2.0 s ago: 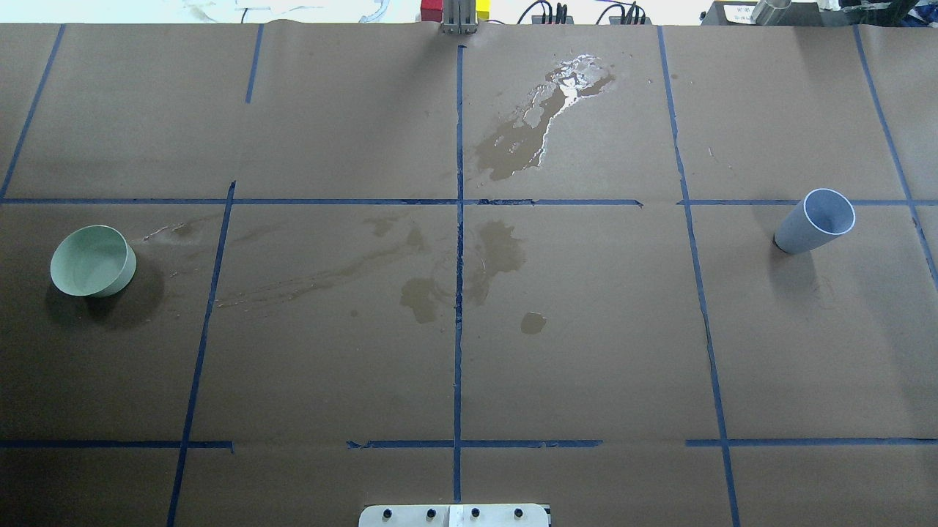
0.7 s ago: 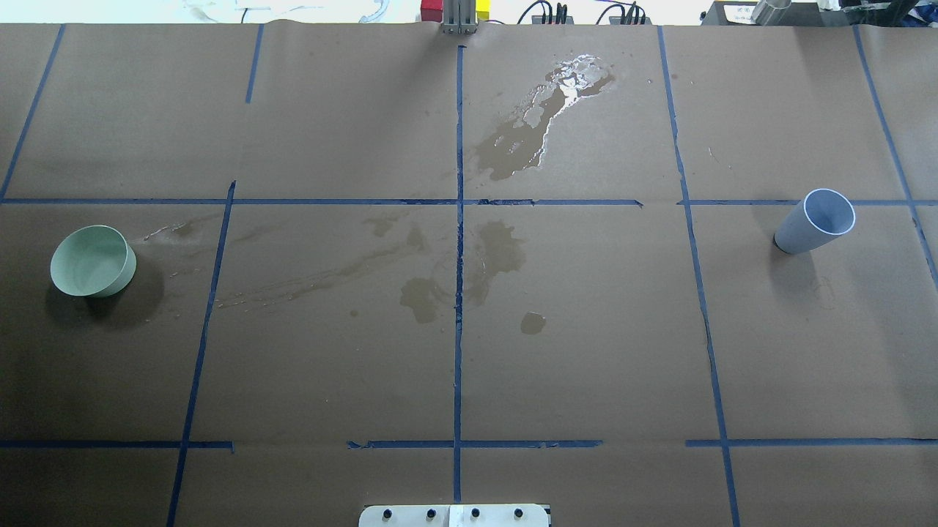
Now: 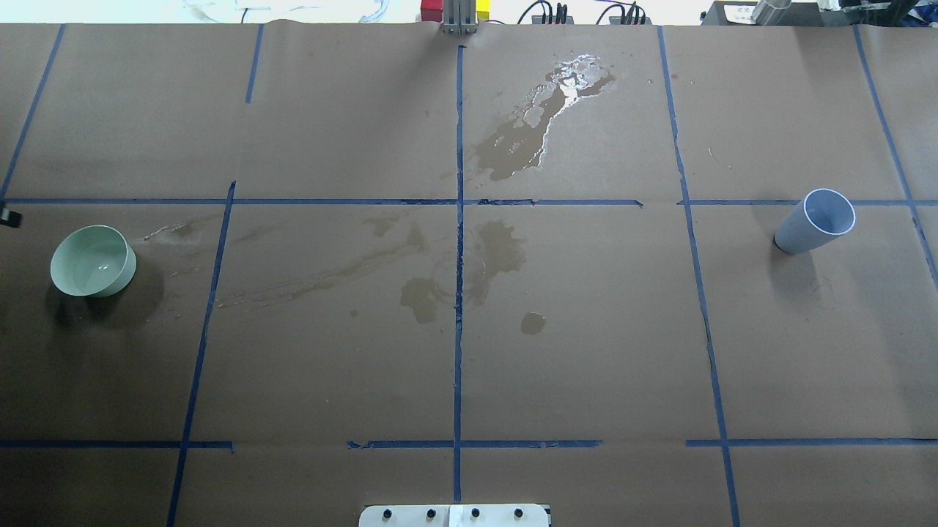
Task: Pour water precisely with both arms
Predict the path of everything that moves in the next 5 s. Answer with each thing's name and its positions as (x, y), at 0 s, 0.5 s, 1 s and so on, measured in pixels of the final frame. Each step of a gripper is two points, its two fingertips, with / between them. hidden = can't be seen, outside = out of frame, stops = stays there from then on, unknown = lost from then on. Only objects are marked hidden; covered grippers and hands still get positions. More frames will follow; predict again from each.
pale green bowl: (94, 261) (94, 261) (95, 262) (111, 254) (184, 228) (311, 220) (419, 237) (457, 251) (459, 259) stops
robot's left gripper: outside/(44, 232) (35, 260)/(83, 260) (60, 266)/(79, 266) (80, 265)/(82, 265) (144, 224)/(146, 224) (287, 234)/(289, 234) (385, 249)/(387, 248) (426, 265)/(427, 264) (425, 270)/(432, 268) (404, 265)/(442, 258) (325, 250)/(380, 242)

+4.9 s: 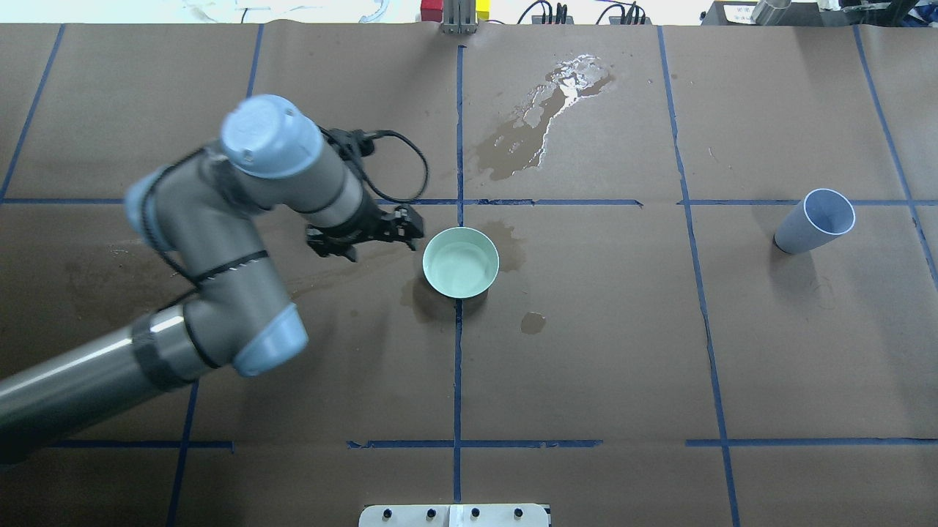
robot's left gripper: (356, 255)/(410, 246) (260, 242)/(317, 241) (247, 243)/(303, 244) stops
robot's right gripper: outside outside (918, 226)/outside (864, 244)/(919, 242) (831, 262)/(885, 259) (801, 270)/(855, 267) (778, 274)/(830, 270) (770, 270)/(822, 265) (778, 243)/(831, 239) (769, 220)/(821, 218) (767, 216)/(819, 214)

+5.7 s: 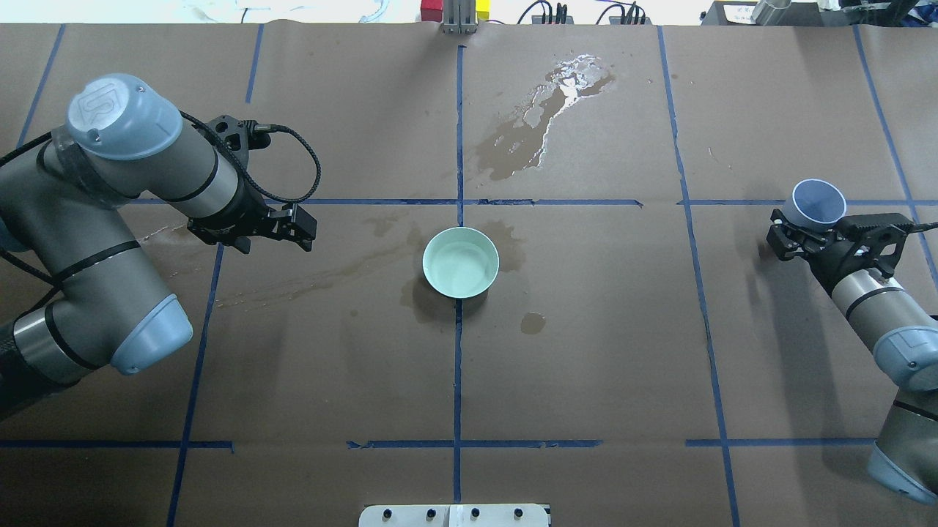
light blue cup: (809, 211) (803, 189) (783, 163) (720, 149) (635, 165) (564, 195) (536, 209) (533, 212) stops
robot's right gripper: (772, 210)/(815, 208) (763, 192)/(806, 188) (741, 169)/(786, 161) (681, 153)/(726, 143) (605, 169)/(650, 158) (539, 200)/(585, 187) (517, 213)/(560, 196) (524, 214)/(558, 188) (525, 214)/(553, 186) stops

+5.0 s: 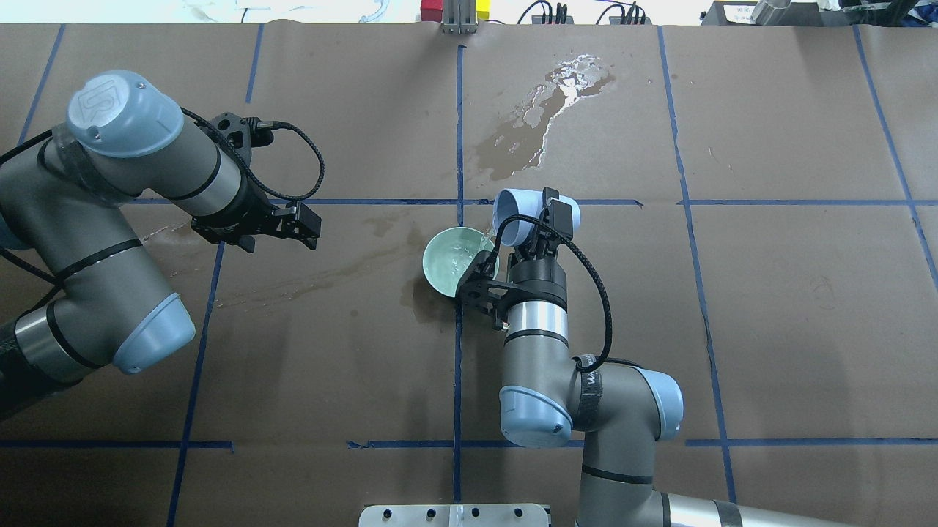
light blue cup: (536, 217) (536, 217) (536, 217) (536, 217) (536, 217) (535, 218) (534, 218) (533, 218) (529, 216) (519, 211) (501, 202)
robot's right gripper: (525, 217)/(548, 188) (525, 218)/(547, 188) (525, 218)/(546, 188) (526, 218)/(546, 188) (525, 219)/(545, 189) (525, 219)/(545, 189) (524, 219)/(544, 189) (522, 219)/(543, 189) (513, 216)/(535, 186) (500, 210)/(530, 179) (478, 209)/(526, 189)

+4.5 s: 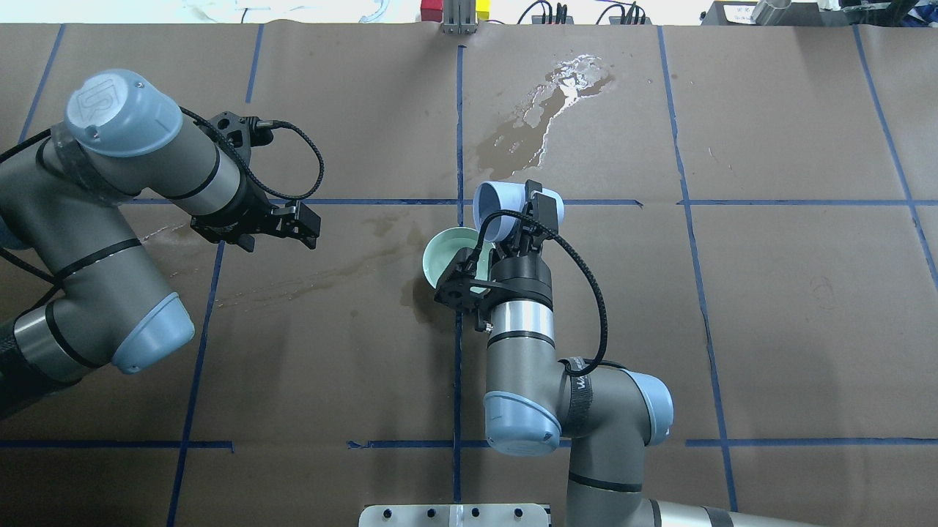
light blue cup: (519, 211) (500, 202) (546, 196) (636, 192) (721, 197) (806, 202) (815, 210) (820, 215) (816, 215) (812, 216) (807, 219)
robot's right gripper: (499, 210)/(530, 179) (478, 209)/(526, 189) (513, 201)/(561, 197) (629, 197)/(677, 196) (731, 203)/(778, 203) (772, 201)/(817, 202) (774, 207)/(818, 208) (782, 215)/(825, 216) (773, 213)/(819, 214) (770, 213)/(821, 215) (764, 229)/(814, 230)

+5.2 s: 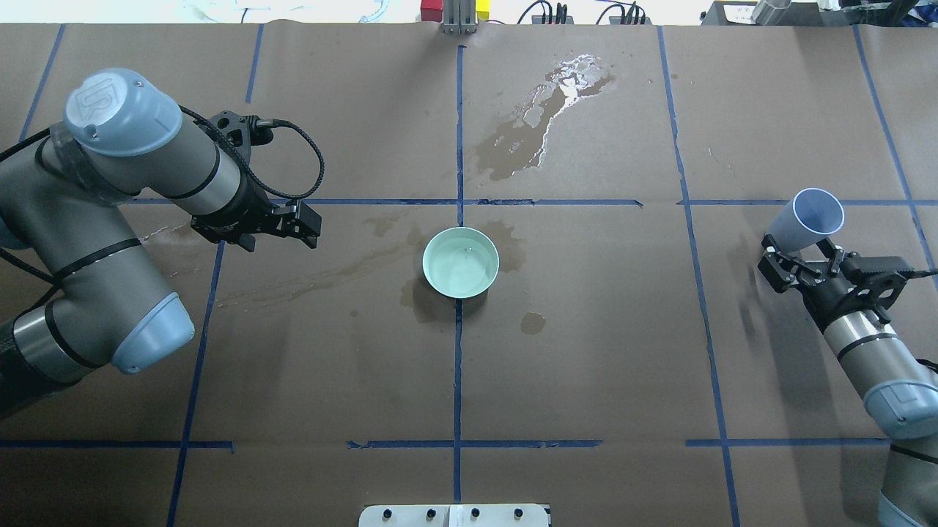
robot's left gripper: (256, 246)/(312, 243) (256, 245)/(313, 242) (257, 245)/(314, 242) (259, 245)/(316, 242) (271, 249)/(328, 244) (304, 259)/(362, 252) (353, 264)/(410, 252) (380, 270)/(435, 257) (390, 283)/(444, 268) (407, 277)/(456, 259) (416, 280)/(451, 269)
robot's right gripper: (762, 240)/(811, 240) (773, 268)/(821, 265) (808, 281)/(855, 277) (841, 281)/(887, 275) (891, 254)/outside outside outside outside outside outside outside

